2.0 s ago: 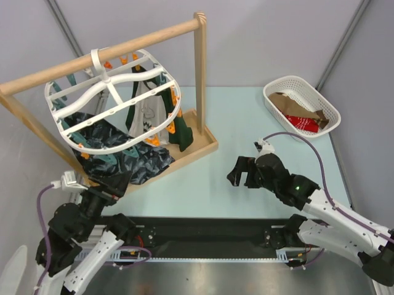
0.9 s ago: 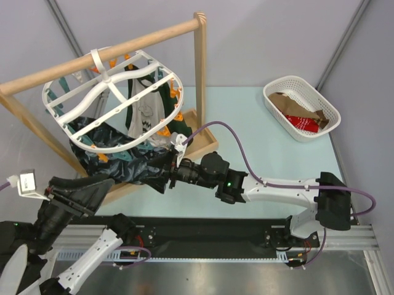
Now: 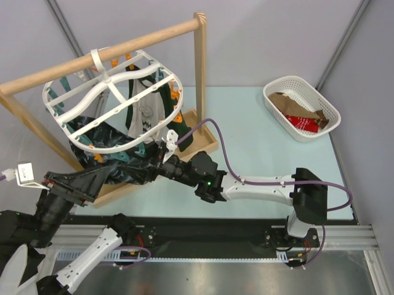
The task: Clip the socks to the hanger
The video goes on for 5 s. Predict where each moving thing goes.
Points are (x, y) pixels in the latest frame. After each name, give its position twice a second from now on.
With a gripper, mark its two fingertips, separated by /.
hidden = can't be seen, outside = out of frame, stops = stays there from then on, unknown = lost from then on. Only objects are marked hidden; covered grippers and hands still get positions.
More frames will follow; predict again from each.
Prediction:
robot's left gripper: (101, 166)/(108, 166) (105, 156)/(112, 154) (107, 154)/(117, 151) (108, 152)/(121, 149) (108, 149)/(118, 148) (106, 145)/(110, 145) (88, 153)/(102, 150) (95, 150)/(109, 149) (96, 149)/(110, 149) (97, 149)/(112, 148) (91, 149)/(111, 147)
robot's right gripper: (117, 165)/(123, 152) (116, 159)/(118, 154) (113, 162)/(116, 157) (113, 160)/(116, 155) (115, 158)/(118, 153) (132, 178)/(144, 161) (123, 176)/(132, 160) (113, 166)/(123, 147) (110, 161)/(115, 143) (109, 161)/(112, 150) (108, 157)/(109, 153)

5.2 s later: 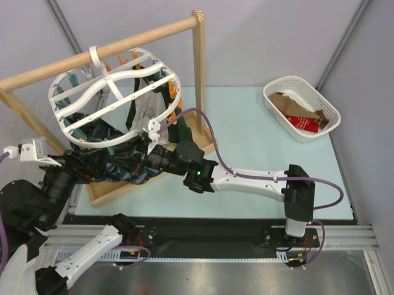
white round clip hanger: (114, 100) (113, 98) (111, 96) (110, 94) (109, 94) (110, 93) (110, 92) stops
robot's left gripper: (88, 149)/(107, 147) (86, 152)/(106, 151) (93, 147)/(112, 146) (99, 151)/(115, 149) (101, 147)/(114, 144) (108, 143)/(113, 142) (107, 142)/(108, 141) (108, 142)/(109, 142) (111, 144)/(111, 144) stops
robot's right gripper: (105, 156)/(106, 152) (106, 154)/(108, 151) (107, 154)/(109, 151) (108, 155)/(110, 152) (109, 154)/(112, 151) (110, 155)/(112, 151) (127, 165)/(141, 148) (275, 103)/(284, 106) (297, 103)/(306, 111) (313, 108)/(318, 115) (311, 116)/(315, 122)

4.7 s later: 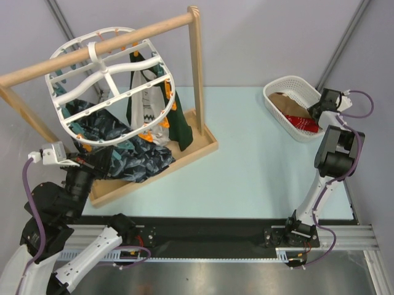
plain tan sock: (291, 108) (290, 107) (289, 103) (289, 103) (292, 106) (292, 106) (292, 106) (291, 106) (289, 105) (272, 100) (212, 165)
robot's left gripper: (109, 145)/(109, 145) (110, 145)/(110, 145) (111, 144)/(111, 144) (112, 144)/(112, 144) (112, 144)/(113, 144) (113, 144)/(113, 144) (114, 144)/(114, 144) (114, 144)/(114, 144) (116, 143)/(116, 143) (118, 143)/(119, 143) (123, 143)/(123, 143)
robot's right gripper: (313, 112)/(318, 119) (313, 118)/(313, 119) (316, 104)/(316, 104) (311, 98)/(313, 100) (315, 101)/(322, 109) (320, 106)/(323, 110) (322, 109)/(325, 112) (321, 110)/(324, 113) (319, 109)/(319, 109) (286, 79)/(286, 79) (206, 149)/(206, 149)

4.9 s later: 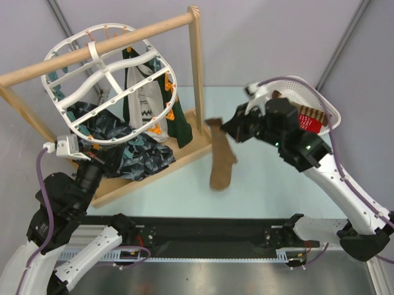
white round clip hanger: (110, 87) (109, 90) (106, 90) (103, 91) (102, 91) (101, 91) (95, 92) (94, 92) (93, 90) (98, 92) (100, 93)
plain tan sock: (221, 157) (176, 196) (167, 190) (158, 184) (154, 183) (153, 180) (149, 177) (148, 179) (146, 175) (143, 169) (154, 178)
robot's left gripper: (122, 143)/(122, 143) (126, 144)/(126, 144) (125, 145)/(125, 145) (126, 146)/(126, 146) (126, 146)/(126, 146) (126, 146)/(126, 146) (126, 146)/(127, 146) (125, 145)/(127, 145) (119, 147)/(133, 148) (108, 148)/(114, 151) (155, 136)/(160, 138)
robot's right gripper: (222, 126)/(222, 126) (163, 180)/(163, 180) (145, 172)/(145, 172) (143, 163)/(143, 163) (143, 164)/(143, 164) (142, 164)/(142, 164) (139, 161)/(139, 161) (138, 159)/(138, 159) (135, 155)/(135, 155) (154, 153)/(159, 146) (188, 107)/(194, 102)

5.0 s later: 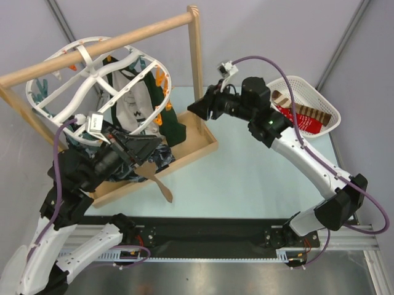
white round clip hanger: (100, 93) (100, 91) (100, 90) (100, 91) (99, 91) (101, 91) (103, 90) (106, 85) (109, 83) (117, 82) (121, 80)
plain tan sock: (155, 179) (142, 174) (143, 174) (138, 172) (144, 177) (127, 181) (117, 182) (128, 176) (126, 176) stops
robot's left gripper: (155, 136)/(160, 138) (140, 137)/(146, 138) (138, 138)/(145, 139) (136, 140)/(142, 141) (133, 140)/(140, 141) (139, 132)/(145, 132) (133, 138)/(140, 136) (137, 136)/(145, 134) (134, 135)/(142, 131) (135, 134)/(144, 129) (136, 130)/(146, 125)
robot's right gripper: (187, 108)/(194, 104) (166, 129)/(172, 119) (159, 127)/(164, 118) (154, 125)/(155, 118) (150, 127)/(150, 125) (139, 138)/(140, 136) (144, 140)/(146, 138) stops

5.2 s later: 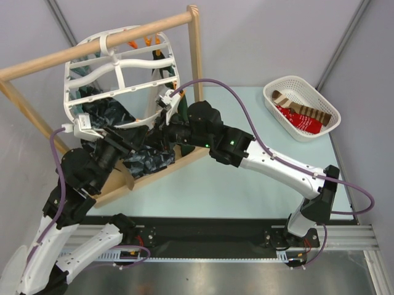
robot's left gripper: (138, 130)/(145, 126) (144, 127)/(144, 127) (141, 129)/(141, 128) (146, 131)/(146, 131) (139, 132)/(139, 132) (142, 131)/(142, 131) (143, 131)/(143, 131) stops
robot's right gripper: (141, 141)/(143, 138) (140, 146)/(148, 136) (247, 87)/(259, 87) (314, 105)/(320, 113) (321, 100)/(326, 109) (314, 109)/(318, 117) (318, 109)/(318, 109) (303, 105)/(303, 105) (299, 98)/(302, 102) (305, 107)/(312, 117) (312, 107)/(317, 115)

